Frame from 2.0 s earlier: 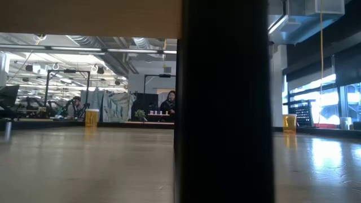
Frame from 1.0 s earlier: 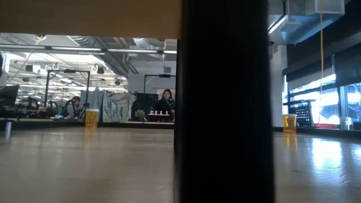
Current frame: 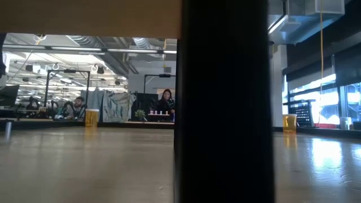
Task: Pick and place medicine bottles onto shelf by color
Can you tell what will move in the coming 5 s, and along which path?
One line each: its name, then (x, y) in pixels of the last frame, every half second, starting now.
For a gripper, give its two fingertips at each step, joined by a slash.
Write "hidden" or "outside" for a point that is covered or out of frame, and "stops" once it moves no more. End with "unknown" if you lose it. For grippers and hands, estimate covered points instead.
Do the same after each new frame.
left gripper: outside outside outside (96, 69)/(106, 68) (93, 66)/(104, 65) (91, 63)/(102, 62) (89, 68)/(101, 68) (85, 78)/(97, 78) (80, 83)/(93, 82) (80, 91)/(94, 90) (85, 95)/(98, 93)
right gripper: outside outside outside (243, 67)/(254, 69) (247, 75)/(258, 77) (250, 83)/(263, 85) (249, 79)/(261, 81) (240, 62)/(252, 64) (237, 57)/(249, 58) stops

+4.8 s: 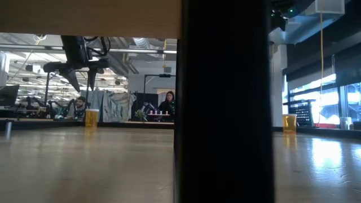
left gripper: (79, 92)/(92, 91) (94, 99)/(106, 96) (87, 103)/(99, 100) (86, 108)/(98, 105) (77, 110)/(91, 110) (76, 114)/(88, 113) (80, 118)/(92, 117) (80, 119)/(92, 120) (79, 118)/(92, 117) (81, 112)/(95, 111) (84, 106)/(98, 105)

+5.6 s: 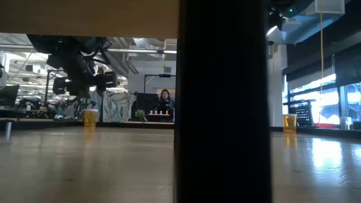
left gripper: (89, 99)/(103, 98) (79, 109)/(93, 108) (82, 107)/(94, 107) (81, 105)/(99, 105) (77, 107)/(101, 107) (77, 112)/(103, 112) (78, 115)/(105, 116) (80, 117)/(105, 119) (83, 119)/(106, 119) (85, 118)/(108, 119) (81, 118)/(104, 118)

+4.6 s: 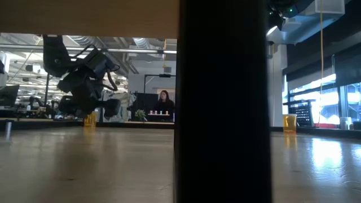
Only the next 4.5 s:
left gripper: (84, 118)/(107, 120) (81, 117)/(104, 117) (80, 116)/(102, 116) (82, 115)/(100, 115) (84, 115)/(100, 115) (87, 115)/(101, 115) (91, 112)/(105, 113) (91, 110)/(106, 111) (88, 109)/(103, 111) (87, 112)/(102, 113)

